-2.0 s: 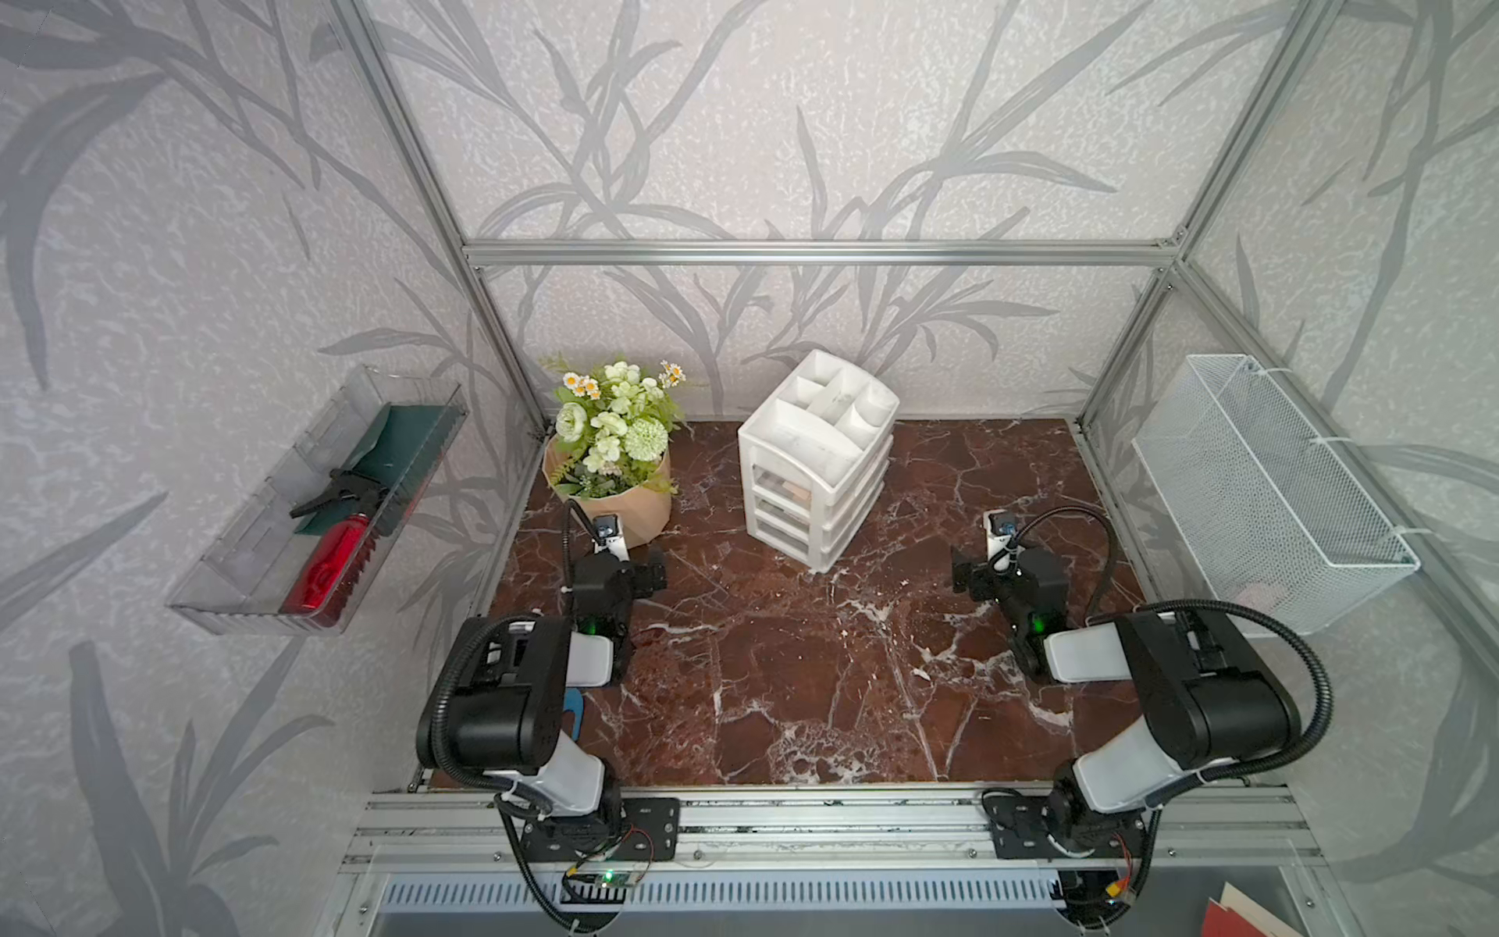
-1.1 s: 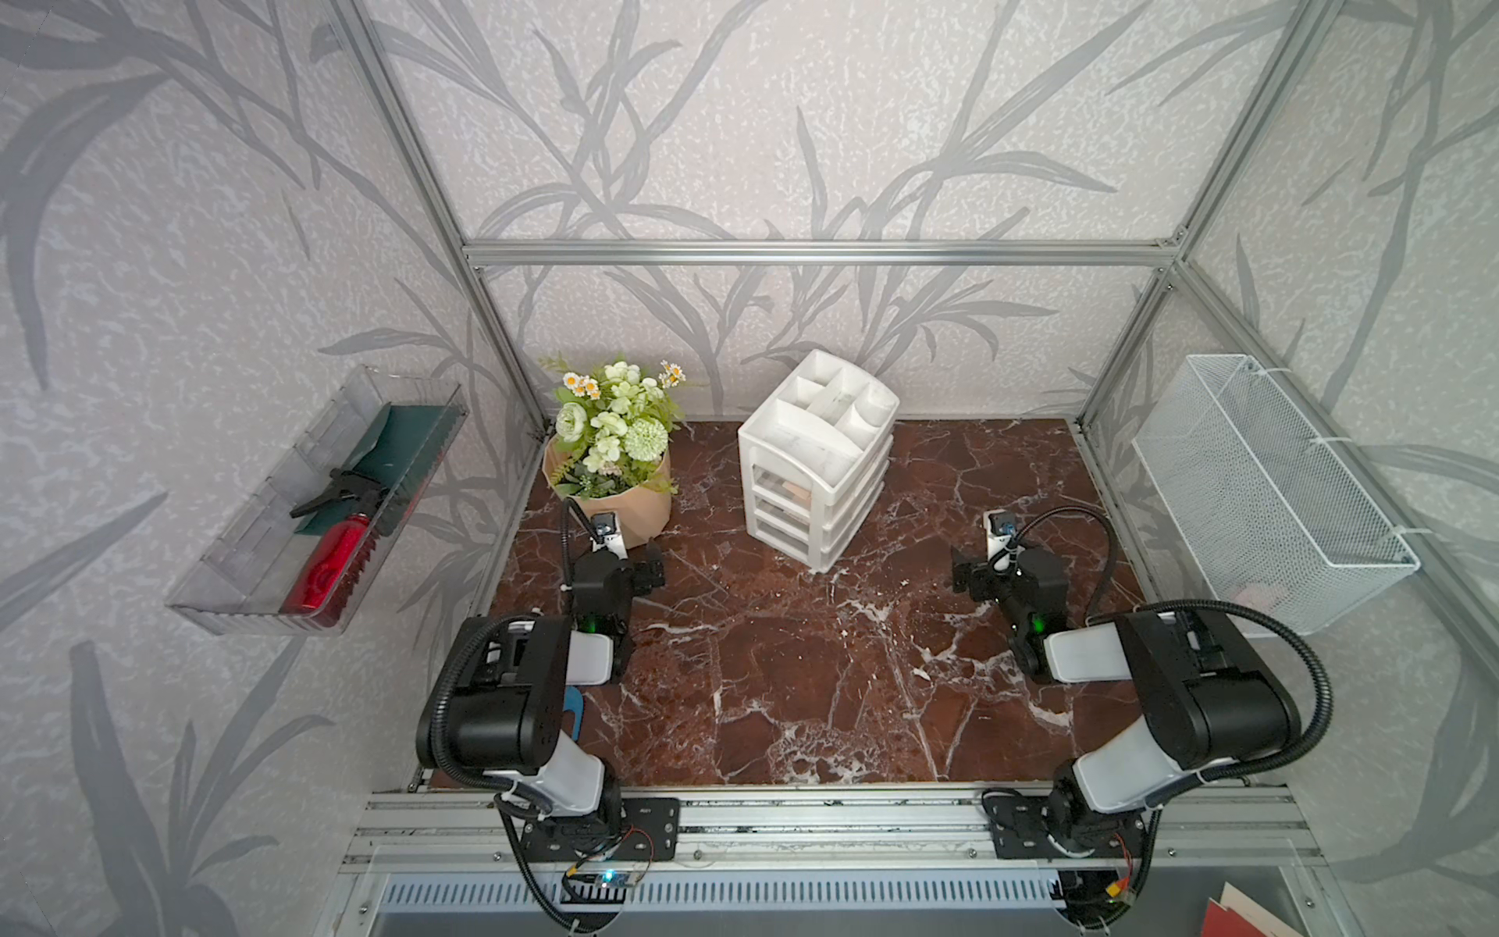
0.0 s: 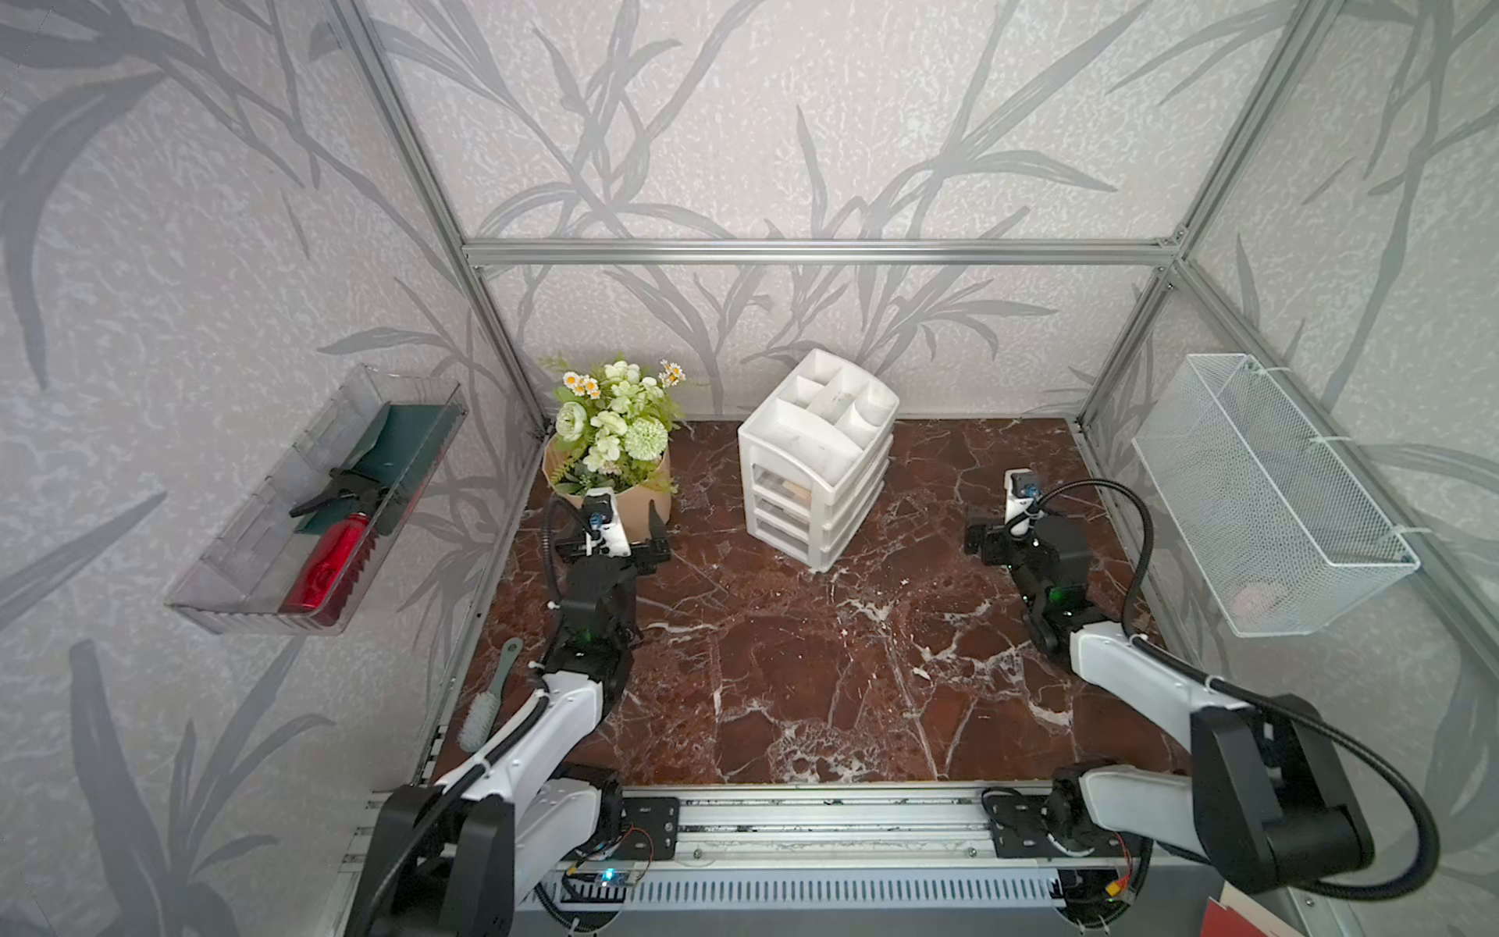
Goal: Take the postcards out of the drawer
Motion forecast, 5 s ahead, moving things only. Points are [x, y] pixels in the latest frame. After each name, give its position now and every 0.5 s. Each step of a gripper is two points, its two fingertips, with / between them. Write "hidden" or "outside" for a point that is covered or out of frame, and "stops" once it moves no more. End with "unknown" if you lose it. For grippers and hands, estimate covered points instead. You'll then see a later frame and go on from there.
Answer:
white plastic drawer organizer: [817, 459] [817, 459] [817, 459] [817, 459] [817, 459] [817, 459] [821, 458] [824, 461] [815, 476] [802, 496] [789, 516]
clear plastic drawer: [822, 454] [822, 454] [822, 454] [822, 454] [822, 454] [822, 454] [825, 454] [826, 457] [817, 472] [806, 492] [794, 511]
peach postcard with red characters: [808, 473] [808, 473] [808, 473] [808, 473] [808, 473] [808, 473] [813, 472] [818, 476] [810, 491] [799, 512] [787, 532]
left gripper: [665, 518]/[651, 506] [679, 436]/[670, 408] [752, 410]/[749, 387] [799, 389]/[799, 368] [789, 405]/[792, 387] [790, 405]/[793, 387] [793, 405]/[796, 387] [794, 411]/[796, 392] [784, 428]/[787, 409] [770, 451]/[774, 431] [757, 473]/[761, 452]
right gripper: [965, 522]/[977, 529] [960, 480]/[965, 501] [942, 490]/[951, 515] [932, 494]/[944, 520] [930, 494]/[942, 520] [928, 495]/[940, 521] [930, 498]/[942, 523] [921, 499]/[935, 525] [896, 502]/[911, 525] [863, 509]/[876, 527] [831, 516]/[841, 529]

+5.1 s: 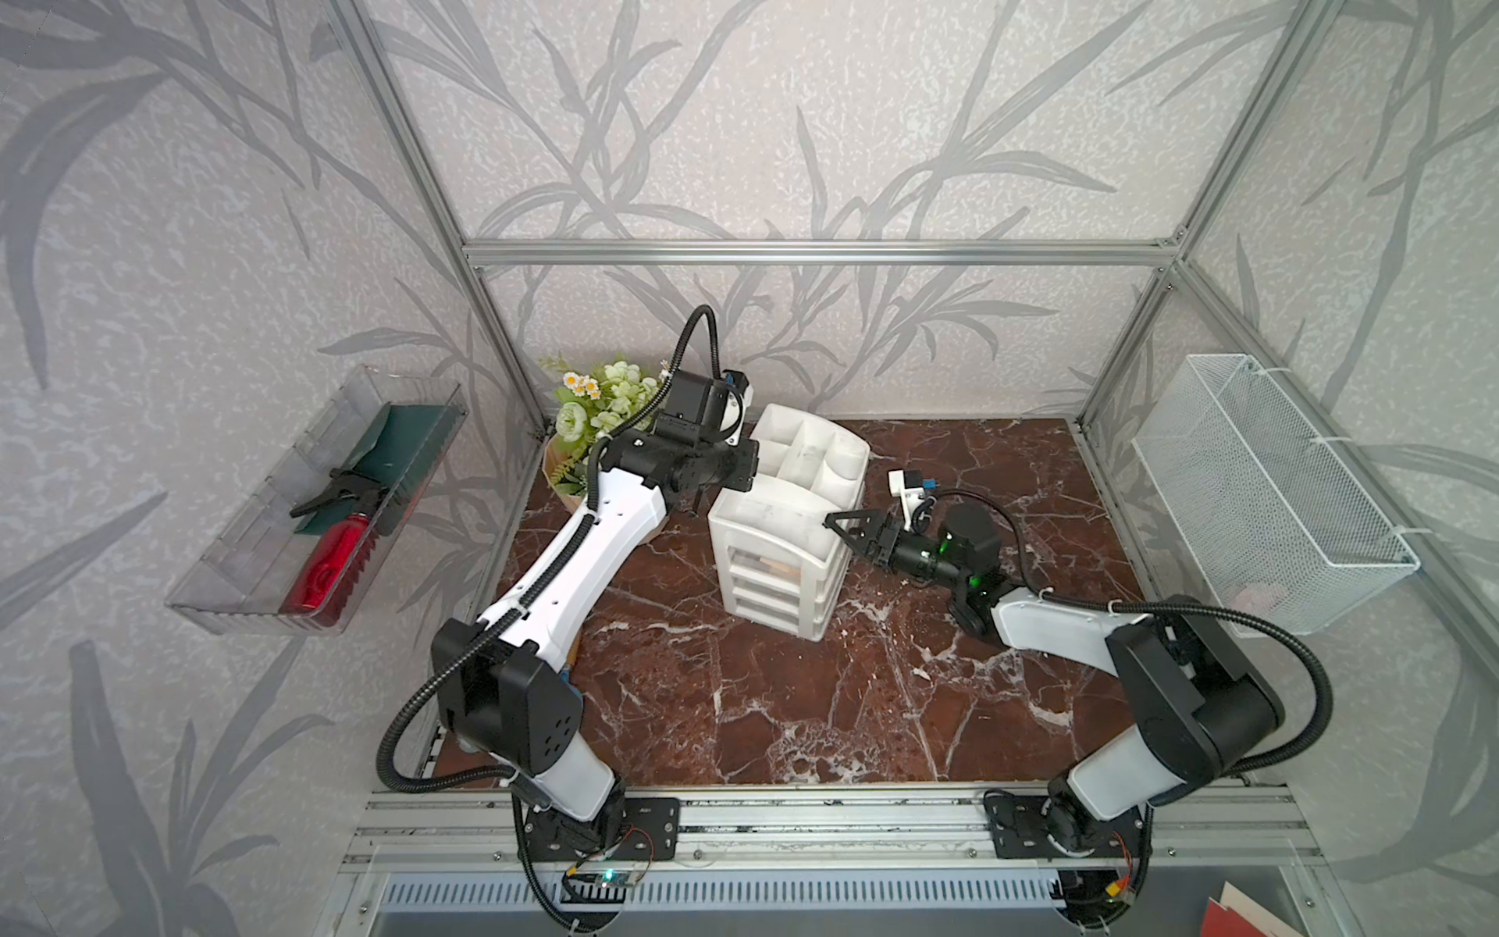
clear plastic drawer: [792, 515] [782, 511] [782, 511] [782, 511] [782, 511] [782, 510] [780, 508] [783, 509] [798, 512] [813, 515] [830, 517]
peach postcard with red characters: [785, 536] [778, 529] [778, 529] [778, 529] [778, 529] [777, 529] [775, 527] [778, 527] [793, 530] [808, 532] [825, 534]
right gripper: [824, 518]/[834, 529] [827, 508]/[836, 522] [831, 515]/[836, 527] [835, 515]/[840, 525] [836, 521]/[840, 530] [833, 510]/[838, 523] [830, 498]/[837, 518] [835, 495]/[841, 519] [851, 497]/[855, 527] [867, 499]/[869, 534] [889, 500]/[887, 538]

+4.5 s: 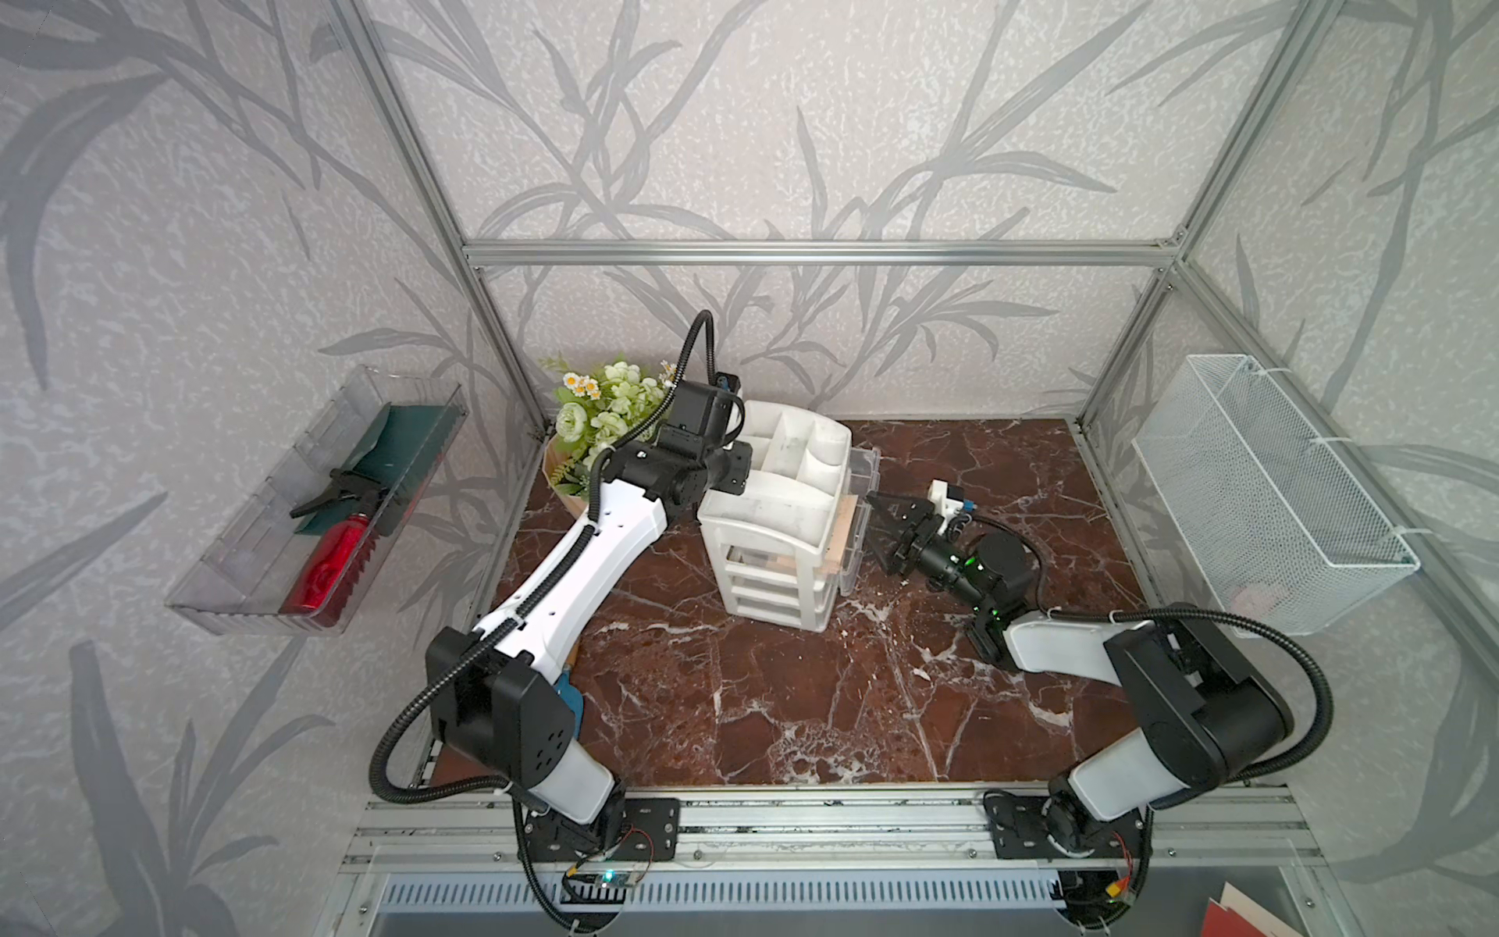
white plastic drawer organizer: [775, 515] [775, 515] [775, 515] [775, 515] [775, 512] [768, 507] [755, 510] [740, 520] stops
clear plastic drawer: [813, 515] [830, 517] [847, 520] [850, 520] [848, 516] [838, 504] [825, 499] [808, 504] stops
peach postcard with red characters: [808, 532] [825, 534] [842, 536] [846, 536] [842, 535] [833, 523] [818, 516] [801, 520] stops
left gripper: [745, 483]/[749, 461] [746, 483]/[751, 461] [747, 483]/[752, 461] [747, 483]/[752, 461] [747, 481]/[752, 460] [742, 482]/[744, 461] [729, 490]/[729, 469] [712, 504]/[712, 483] stops
right gripper: [867, 499]/[869, 534] [889, 500]/[887, 538] [911, 501]/[905, 543] [925, 503]/[918, 543] [931, 502]/[922, 540] [925, 492]/[925, 514] [912, 503]/[918, 518] [868, 513]/[875, 527] [826, 515]/[833, 529] [810, 506]/[817, 523] [804, 506]/[811, 524]

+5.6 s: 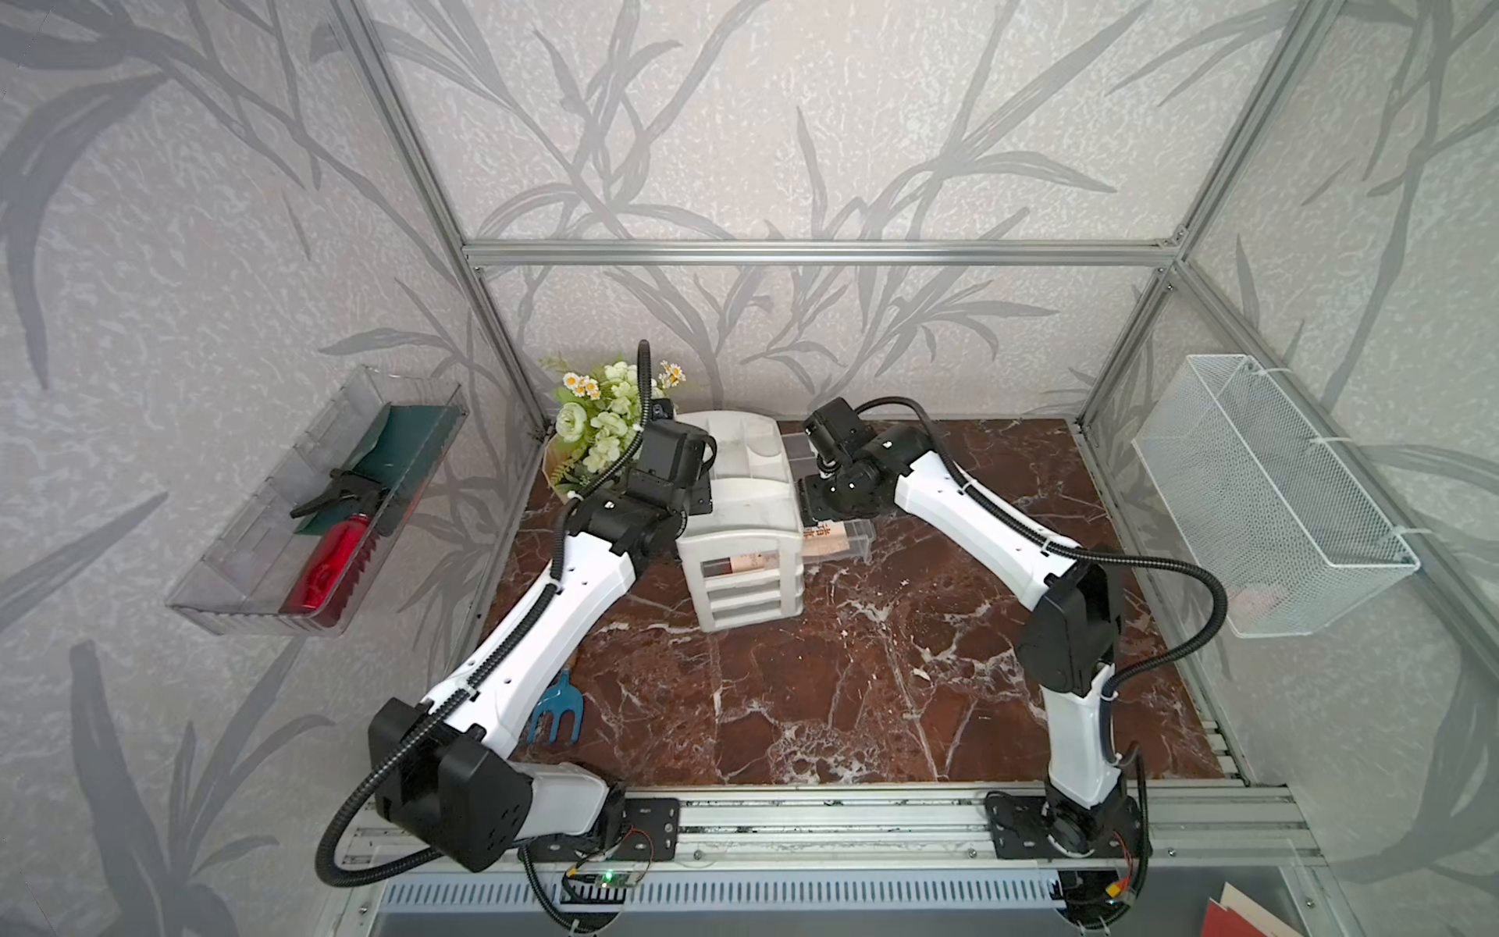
peach postcard with red characters: [801, 520] [801, 520] [799, 520] [794, 523] [789, 525] [784, 526] [778, 526] [775, 524] [780, 519] [796, 508] [817, 490]
right gripper: [799, 504]/[808, 525] [796, 503]/[806, 524] [796, 501]/[806, 520] [798, 506]/[807, 525] [804, 510]/[811, 526] [806, 512]/[811, 525] [803, 513]/[807, 524] [801, 513]/[803, 522] [805, 510]/[807, 516] [819, 499]/[821, 504] [838, 482]/[841, 486]

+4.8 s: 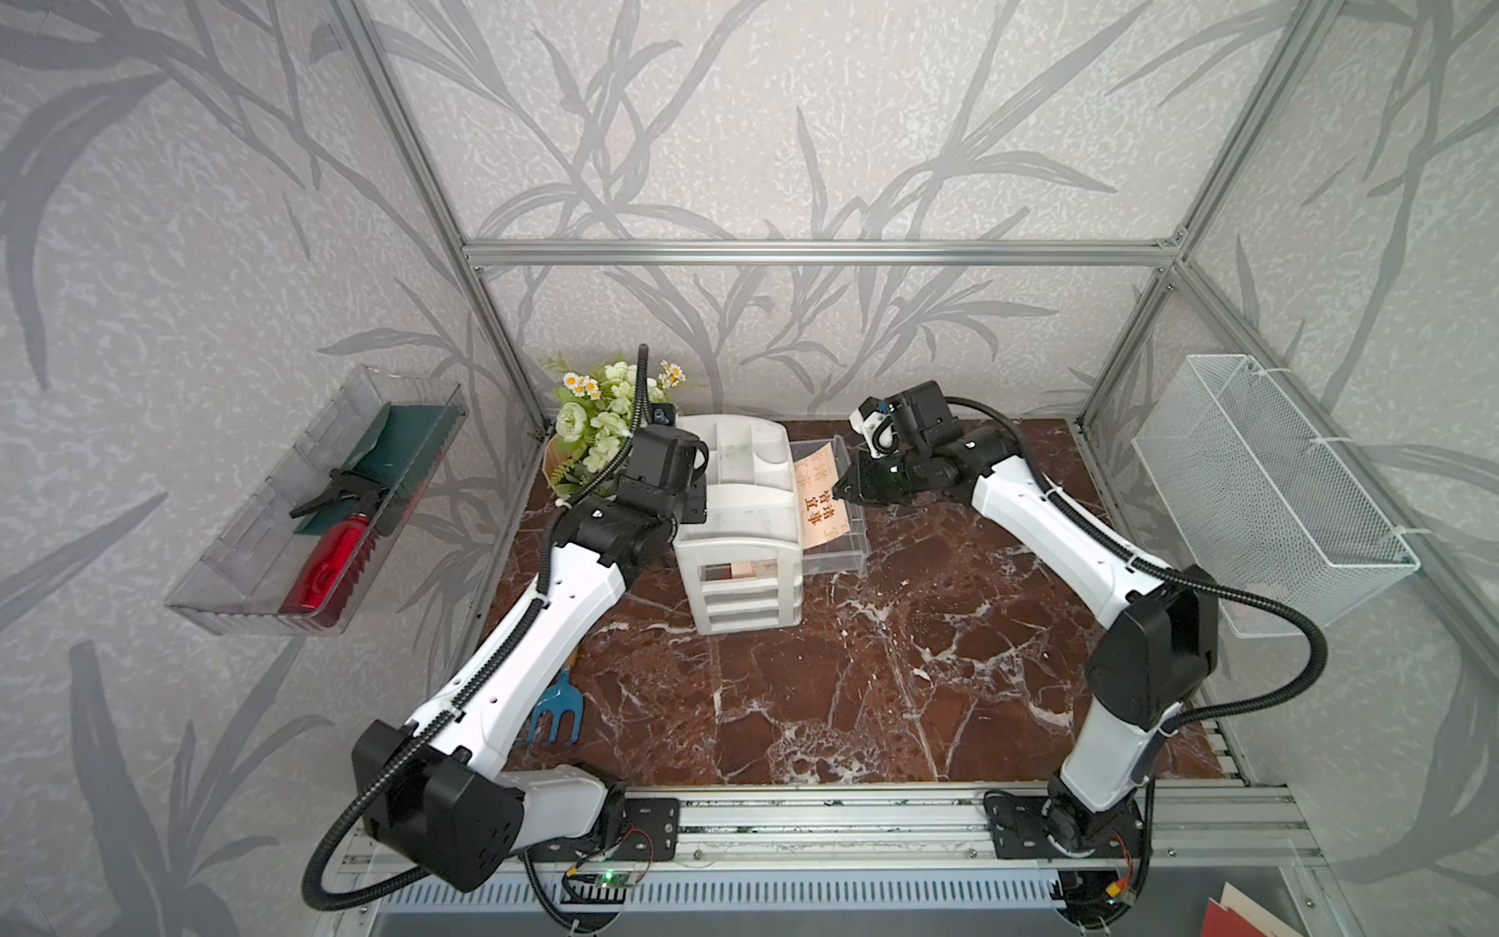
peach postcard with red characters: [808, 499] [836, 471] [850, 461] [834, 492] [822, 525] [808, 543] [813, 539] [802, 526] [795, 495] [798, 449] [806, 427]
left gripper: [705, 511]/[705, 490] [700, 506]/[700, 485] [696, 492]/[696, 471] [737, 497]/[741, 481] [768, 508]/[773, 497] [782, 515]/[785, 506] [787, 515]/[787, 508] [780, 507]/[782, 502] [778, 483]/[778, 476] [778, 442]/[778, 435] [785, 422]/[785, 416]
right gripper: [831, 490]/[834, 494] [852, 466]/[855, 471] [869, 457]/[871, 461] [857, 482]/[860, 487] [839, 511]/[841, 515] [824, 527]/[827, 532] [827, 522]/[829, 529] [827, 510]/[833, 519] [840, 484]/[845, 493] [856, 458]/[860, 467] [845, 433]/[848, 443]

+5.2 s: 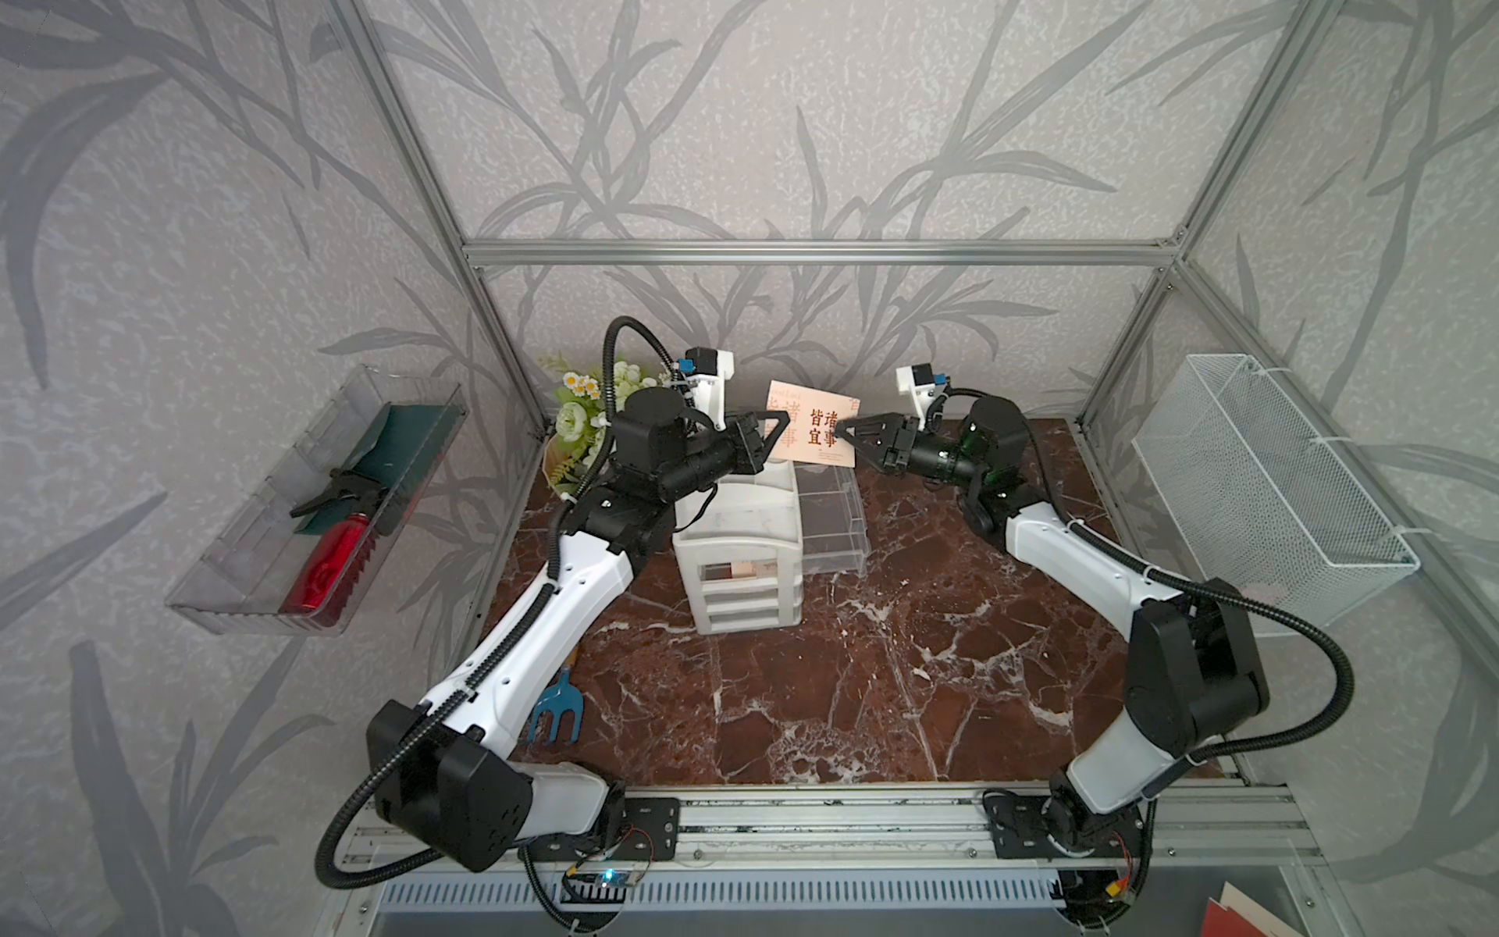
peach postcard with red characters: [810, 424] [813, 426] [832, 425] [860, 422] [897, 426] [899, 449] [885, 466] [867, 468] [861, 470] stops
left gripper: [789, 419]/[789, 415] [785, 424]/[785, 417] [779, 437]/[781, 426] [771, 450]/[774, 436] [751, 462]/[755, 447] [739, 475]/[741, 458] [733, 481]/[735, 465] [731, 490]/[733, 473] [730, 495]/[732, 479] [722, 501]/[725, 484] [717, 504]/[719, 487]
right gripper: [834, 424]/[836, 433] [836, 426]/[836, 431] [857, 424]/[857, 428] [885, 420]/[885, 425] [917, 423]/[917, 428] [914, 444]/[914, 449] [902, 462]/[904, 466] [883, 464]/[885, 468] stops

